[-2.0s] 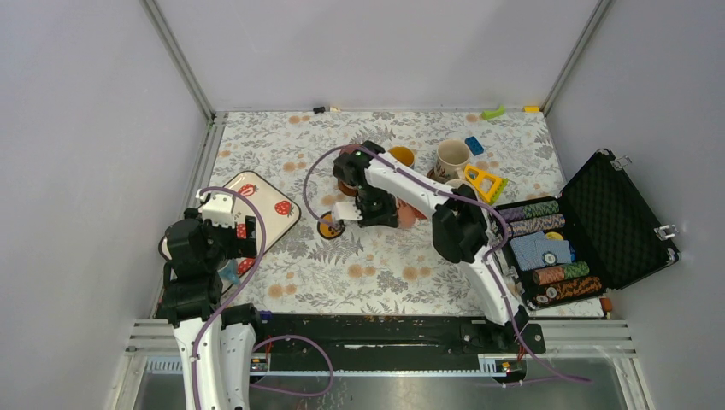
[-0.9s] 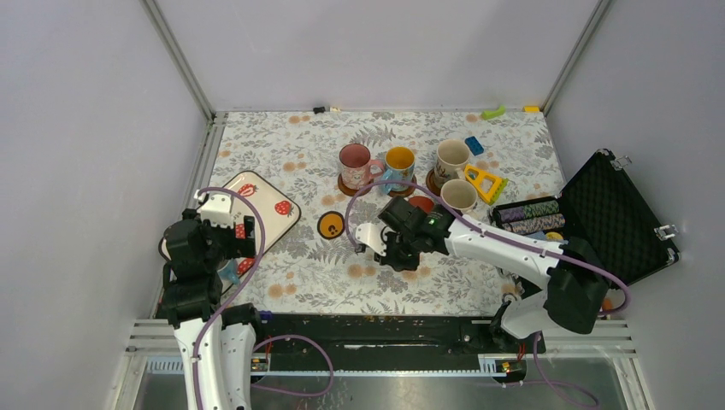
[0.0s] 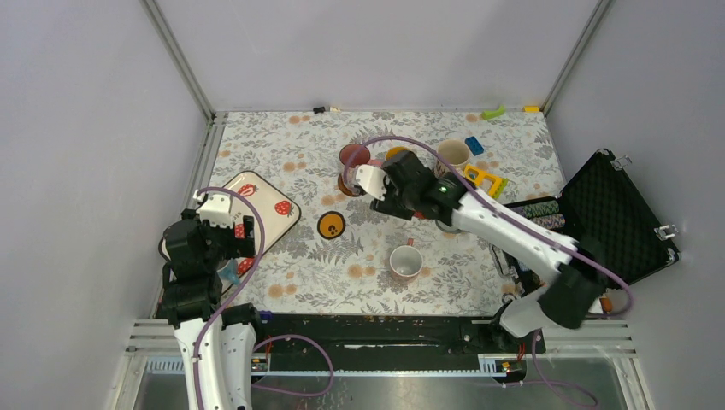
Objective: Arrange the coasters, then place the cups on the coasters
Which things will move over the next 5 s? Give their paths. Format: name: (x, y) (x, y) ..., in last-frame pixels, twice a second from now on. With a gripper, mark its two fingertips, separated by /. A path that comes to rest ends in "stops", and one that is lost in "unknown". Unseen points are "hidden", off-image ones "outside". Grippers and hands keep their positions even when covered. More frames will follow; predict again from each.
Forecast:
red round coaster: (420, 207) (420, 207) (421, 208) (421, 215) (420, 219) stops
robot's right gripper: (397, 206)/(402, 186) (410, 197)/(415, 184) (421, 194)/(423, 190) (419, 220)/(420, 218) (409, 220)/(410, 218) (422, 197)/(422, 197) (416, 218)/(416, 218) (402, 232)/(402, 231) (432, 216)/(428, 191) (447, 225)/(436, 204) (437, 227)/(427, 208)

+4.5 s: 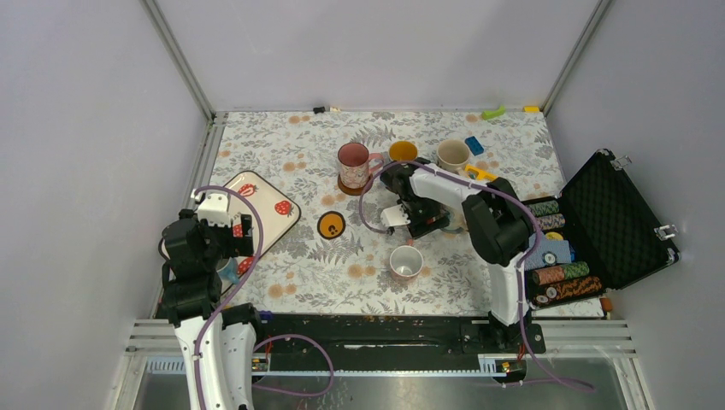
red round coaster: (419, 221) (418, 222) (417, 224) (405, 228) (398, 229) (397, 229) (397, 229) (397, 229) (397, 229) hidden hidden
salmon mug with white interior: (406, 262) (406, 262) (406, 262) (406, 262) (406, 262) (405, 266) (404, 276) (404, 287) (394, 279) (383, 256) (381, 240)
robot's right gripper: (447, 225)/(436, 204) (437, 227)/(427, 208) (432, 227)/(424, 211) (417, 235)/(410, 218) (419, 213)/(409, 184) (439, 254)/(428, 223) (424, 252)/(398, 231) (421, 278)/(405, 268) (410, 278)/(407, 274) (403, 256)/(403, 251) (396, 240)/(397, 235)

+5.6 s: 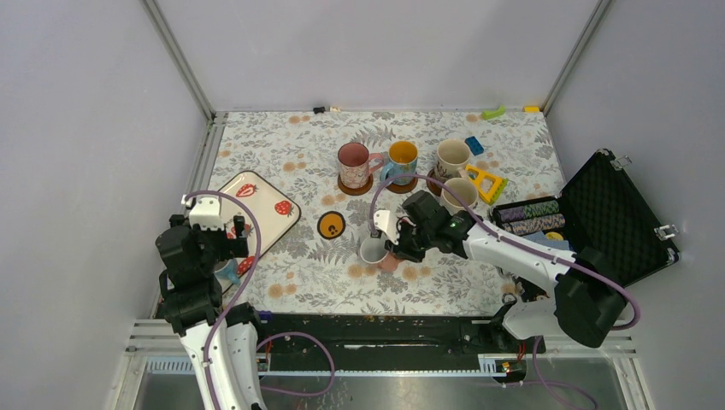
salmon mug with white interior: (377, 253) (387, 256) (383, 259) (381, 241) (384, 227) (390, 218) (394, 217) stops
robot's right gripper: (396, 257)/(397, 252) (408, 270)/(408, 256) (404, 263)/(404, 259) (400, 249)/(401, 245) (401, 237)/(401, 233) (407, 223)/(408, 220) (410, 222)/(412, 219) (413, 225)/(415, 222) (411, 231)/(418, 221) (414, 210)/(431, 178) (329, 218)/(336, 186)

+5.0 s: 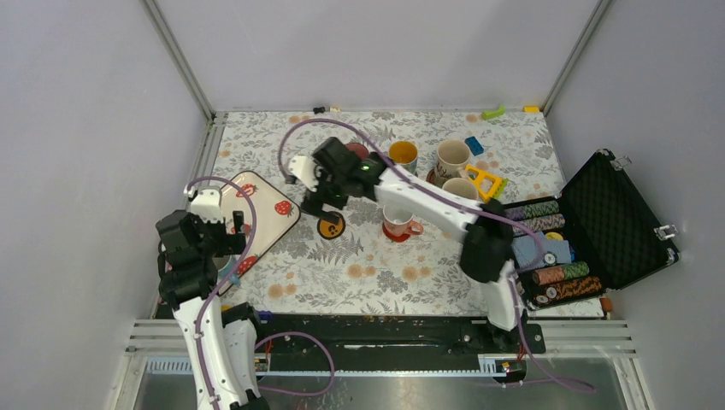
light blue mug with white interior: (222, 267) (222, 267) (222, 267) (222, 267) (222, 267) (222, 267) (221, 265) (247, 230) (250, 215) (247, 217) (254, 213)
robot's left gripper: (204, 231)/(242, 231) (198, 229)/(237, 228) (198, 229)/(237, 228) (197, 229)/(237, 227) (186, 234)/(226, 235) (197, 249)/(233, 252) (204, 245)/(233, 248) (242, 204)/(263, 222) (249, 186)/(265, 207) (246, 188)/(265, 213) (223, 185)/(254, 204)
robot's right gripper: (323, 218)/(331, 187) (316, 226)/(324, 199) (316, 231)/(321, 202) (334, 239)/(338, 212) (358, 246)/(362, 212) (397, 282)/(393, 246) (398, 280)/(394, 245) (398, 271)/(398, 237) (397, 268)/(399, 234) stops

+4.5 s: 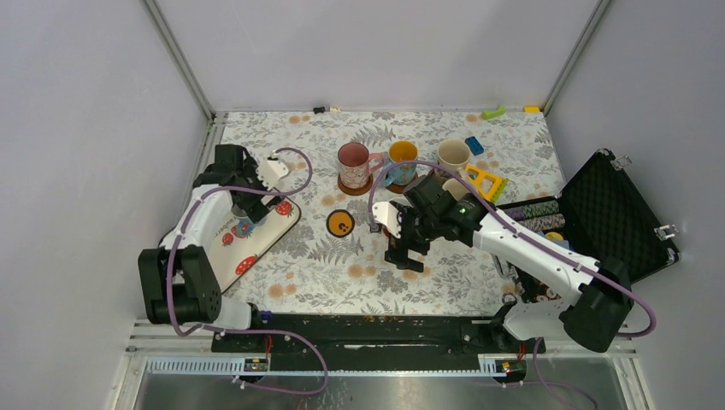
light blue mug with white interior: (247, 217) (254, 213) (256, 209) (258, 198) (281, 198) (335, 225) (349, 223) (343, 217) (340, 214) stops
robot's left gripper: (245, 187)/(264, 212) (224, 190)/(254, 209) (232, 227)/(254, 234) (245, 224)/(248, 225) (265, 197)/(269, 200) (322, 240)/(324, 244) (327, 231)/(329, 235) (316, 223)/(318, 226) (318, 224)/(320, 227) (316, 224)/(319, 228) (310, 208)/(328, 233)
robot's right gripper: (398, 267)/(399, 233) (398, 264)/(401, 231) (398, 264)/(401, 230) (399, 263)/(402, 230) (429, 274)/(435, 236) (435, 272)/(444, 239) stops

